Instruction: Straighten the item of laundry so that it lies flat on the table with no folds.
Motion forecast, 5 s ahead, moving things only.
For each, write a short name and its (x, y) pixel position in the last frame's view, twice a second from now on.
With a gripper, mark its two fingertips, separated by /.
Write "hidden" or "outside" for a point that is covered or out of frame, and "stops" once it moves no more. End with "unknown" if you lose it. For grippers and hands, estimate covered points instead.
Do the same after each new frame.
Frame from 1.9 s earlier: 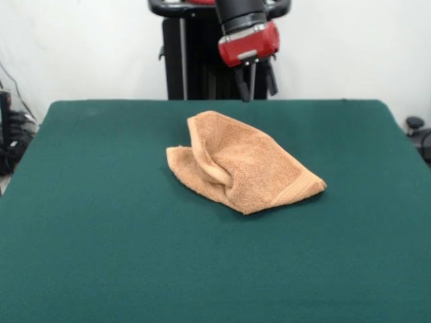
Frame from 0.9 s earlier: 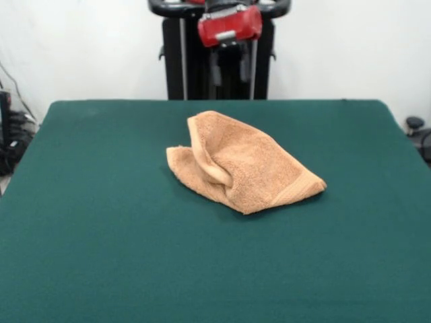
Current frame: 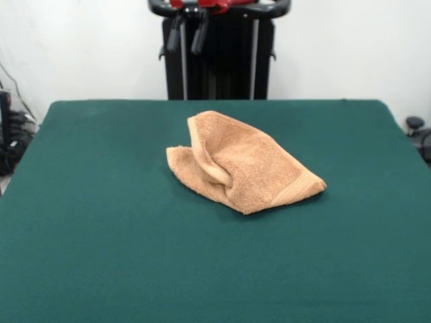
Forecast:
gripper: (192, 51)/(175, 50) (202, 36)/(188, 31) (200, 31)/(188, 27) (197, 35)/(185, 32) (205, 39)/(191, 39) (221, 49)/(206, 51) (238, 58)/(223, 60) (229, 58)/(216, 60) (228, 60)/(216, 62) (240, 69)/(229, 72) (243, 81)/(232, 83)

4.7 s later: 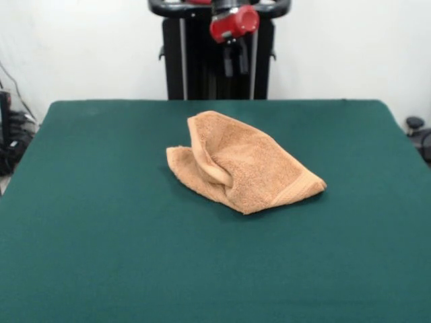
gripper: (242, 74)/(231, 77) (241, 84)/(231, 86) (237, 91)/(227, 93) (235, 95)/(225, 98) (240, 95)/(230, 99) (236, 97)/(226, 101) (235, 103)/(226, 107) (232, 117)/(221, 120) (226, 122)/(214, 125) (215, 118)/(203, 121) (219, 94)/(206, 98)

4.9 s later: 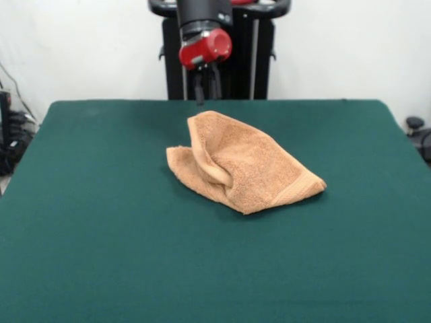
gripper: (215, 99)/(203, 103) (227, 89)/(214, 94) (228, 90)/(214, 94) (235, 97)/(220, 104) (241, 105)/(225, 112) (245, 103)/(228, 111) (235, 113)/(219, 120) (224, 130)/(209, 133) (197, 122)/(184, 122) (198, 121)/(184, 121) (210, 119)/(195, 120)

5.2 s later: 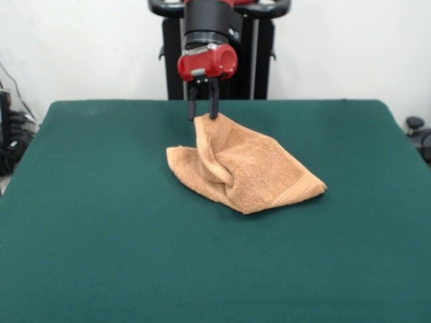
gripper: (210, 118)/(194, 119) (207, 113)/(191, 115) (210, 112)/(194, 115) (224, 113)/(206, 116) (230, 114)/(212, 118) (236, 115)/(218, 119) (222, 83)/(205, 87) (219, 70)/(202, 74) (240, 66)/(221, 70) (249, 71)/(232, 75) (232, 86)/(219, 89)

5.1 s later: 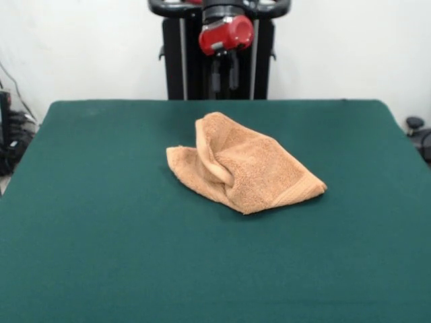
gripper: (231, 89)/(218, 91) (235, 93)/(224, 95) (236, 83)/(226, 87) (229, 80)/(221, 85) (236, 77)/(227, 84) (234, 87)/(226, 93) (231, 102)/(224, 109) (236, 109)/(228, 116) (230, 112)/(223, 119) (226, 110)/(219, 118) (224, 109)/(216, 117)

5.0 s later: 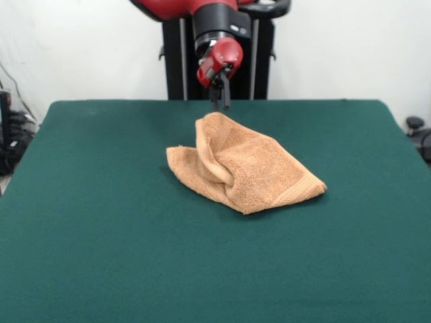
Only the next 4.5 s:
gripper: (223, 109)/(216, 117) (221, 112)/(213, 121) (214, 122)/(206, 132) (211, 132)/(203, 141) (214, 132)/(206, 141) stops

